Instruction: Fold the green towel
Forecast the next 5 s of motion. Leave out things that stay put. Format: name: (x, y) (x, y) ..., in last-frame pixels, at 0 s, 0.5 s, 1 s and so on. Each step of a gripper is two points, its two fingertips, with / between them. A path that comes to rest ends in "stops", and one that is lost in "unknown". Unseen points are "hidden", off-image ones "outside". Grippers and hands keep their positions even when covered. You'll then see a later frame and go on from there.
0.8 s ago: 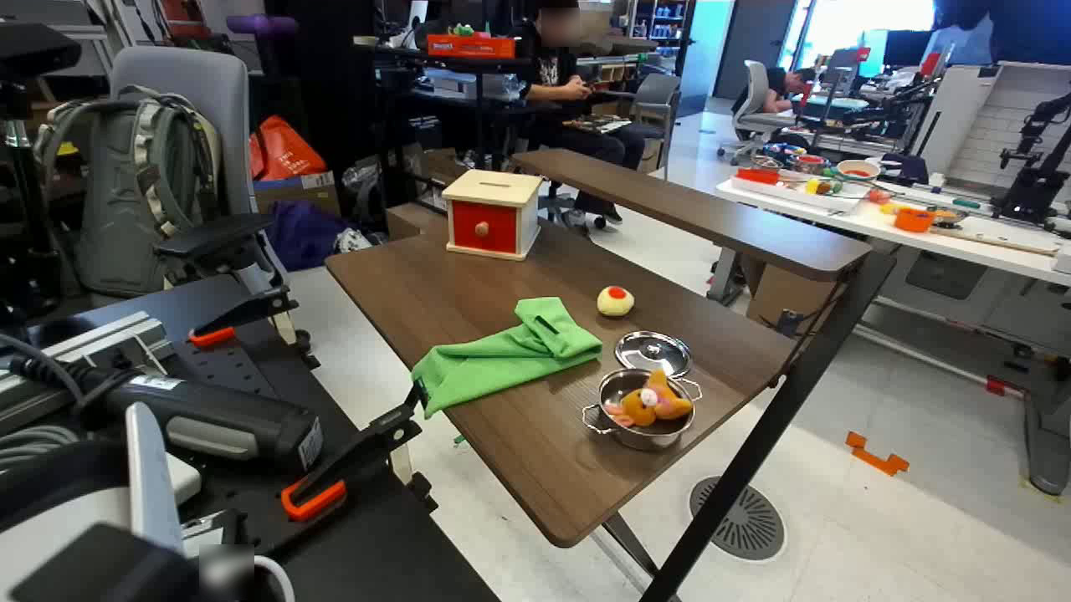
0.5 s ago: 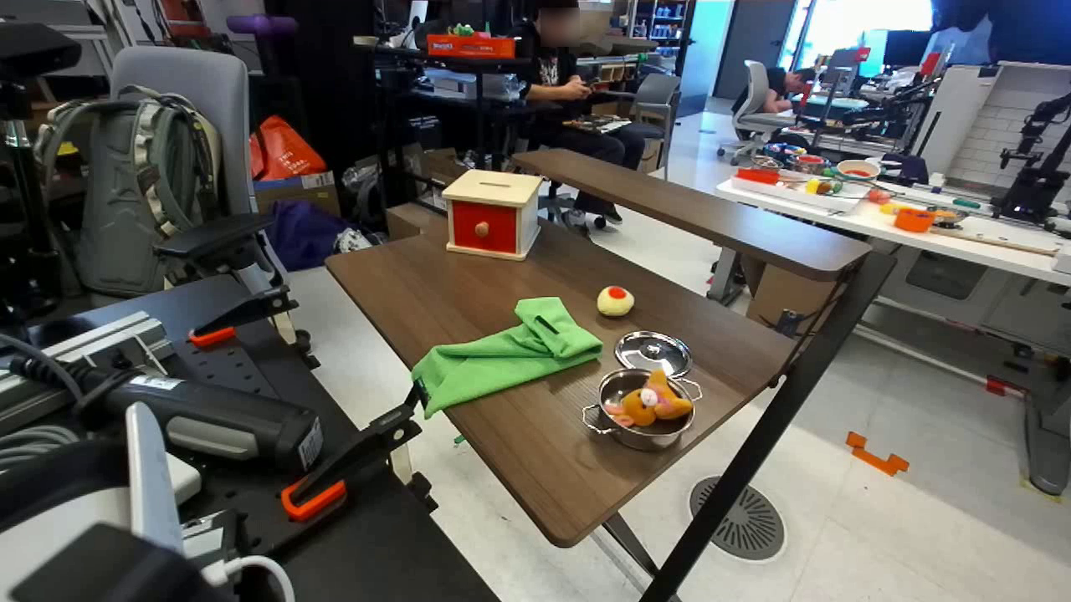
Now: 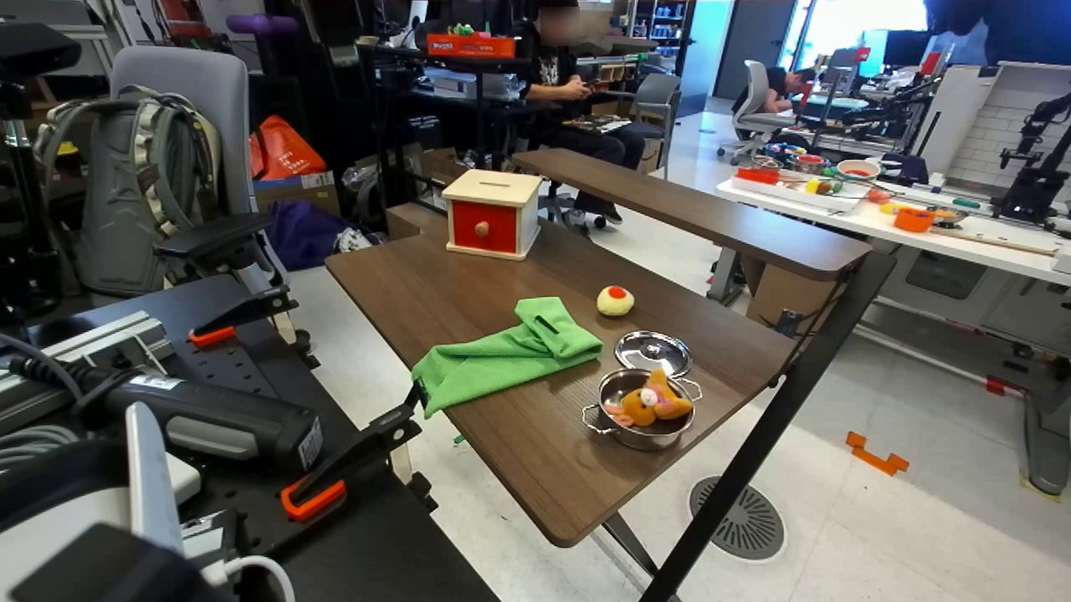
green towel: (509, 355) (509, 355) (509, 355) (509, 355) (509, 355) (509, 355) (507, 360) (507, 365) (517, 350) (521, 314) (525, 314)
gripper: (357, 98)/(339, 68) (420, 243)/(407, 196) (436, 271)/(424, 223) (418, 335)/(409, 287) (442, 388)/(435, 339) (452, 434)/(445, 387) (454, 431)/(450, 406) (452, 434)/(452, 430) (458, 384)/(457, 381) (473, 280)/(473, 278) (494, 274)/(494, 271)

